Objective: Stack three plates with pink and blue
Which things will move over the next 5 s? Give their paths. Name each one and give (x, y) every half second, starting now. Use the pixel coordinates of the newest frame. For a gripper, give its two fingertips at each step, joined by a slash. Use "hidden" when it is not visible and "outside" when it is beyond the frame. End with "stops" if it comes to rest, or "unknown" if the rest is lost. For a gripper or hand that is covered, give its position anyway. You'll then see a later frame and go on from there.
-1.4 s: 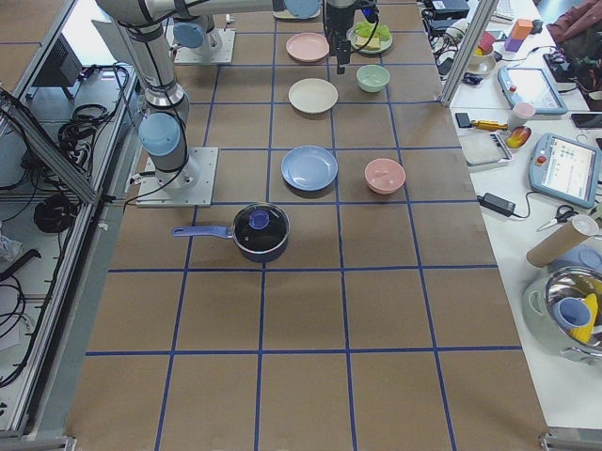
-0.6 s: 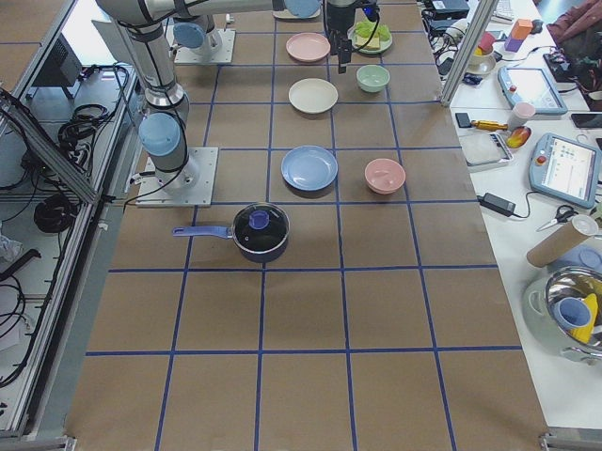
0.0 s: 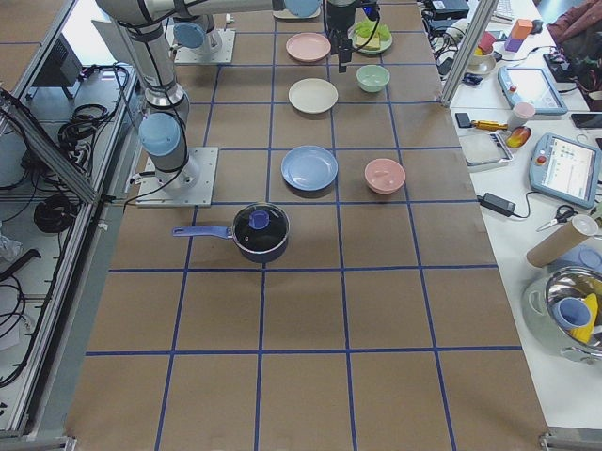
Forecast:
pink plate: (308, 47) (308, 47) (308, 47) (308, 47) (308, 47) (308, 47) (308, 47) (310, 47) (312, 48) (315, 49) (322, 51)
robot's left gripper: outside outside outside outside outside/(317, 7) (312, 28)/(314, 40) (309, 47)/(310, 59) (309, 56)/(310, 63) (310, 60)/(310, 61) (314, 58)/(314, 59) (322, 59)/(322, 59)
robot's right gripper: (335, 55)/(342, 72) (333, 53)/(340, 71) (330, 52)/(337, 70) (331, 57)/(338, 76) (334, 65)/(341, 84) (336, 89)/(341, 109) (334, 121)/(338, 141) (329, 141)/(333, 161) (322, 158)/(326, 178) (318, 166)/(322, 186) (318, 173)/(321, 190)

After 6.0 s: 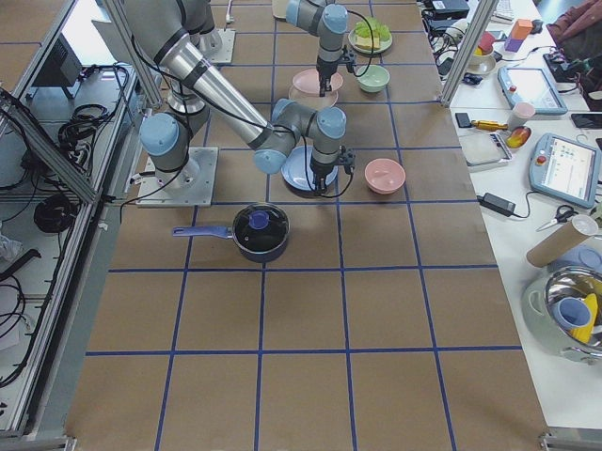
pink plate: (318, 82) (316, 85) (315, 89) (313, 93) stops
blue plate: (309, 168) (309, 168) (309, 168) (309, 168) (314, 166) (320, 164) (325, 162) (330, 148) (334, 129) (338, 109) (332, 99)
robot's left gripper: (323, 91)/(323, 92) (318, 99)/(318, 100) (317, 98)/(319, 104) (327, 73)/(332, 89) (337, 29)/(342, 43) outside/(338, 6) outside stops
robot's right gripper: (316, 182)/(317, 195) (315, 186)/(316, 195) (315, 187)/(316, 194) (315, 189)/(315, 194) (316, 190)/(316, 193) (320, 189)/(320, 190) (326, 181)/(326, 183) (328, 170)/(328, 172) (332, 148)/(332, 149) (333, 127)/(332, 128) (330, 111)/(330, 112)

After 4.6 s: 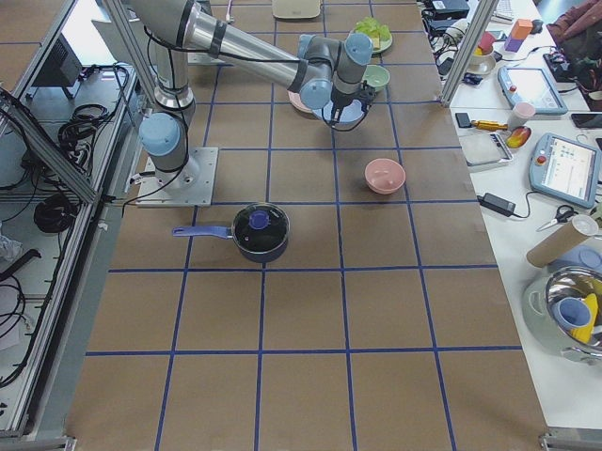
blue plate: (339, 106) (331, 98) (323, 89) (317, 86) (314, 90) stops
robot's right gripper: (333, 124)/(332, 125) (329, 108)/(328, 109) (316, 97)/(316, 98) (309, 96)/(309, 97) (306, 100)/(306, 101) (307, 101)/(307, 102) (310, 101)/(310, 102) (313, 98)/(312, 104) (319, 88)/(316, 104) (334, 78)/(334, 95) (337, 78)/(340, 94)

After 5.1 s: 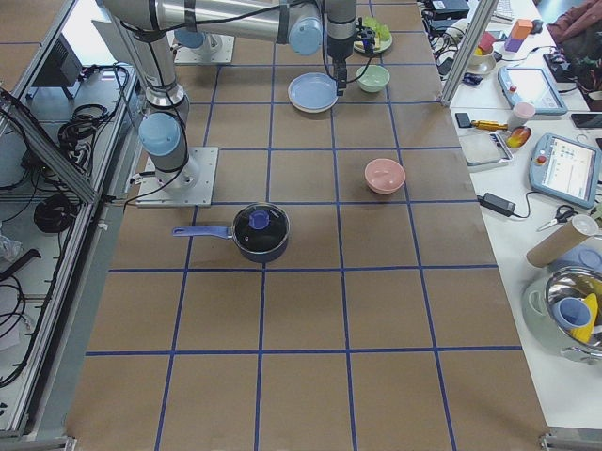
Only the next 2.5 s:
robot's right gripper: (336, 78)/(339, 95) (328, 68)/(332, 86) (325, 57)/(328, 76) (320, 55)/(323, 74) stops

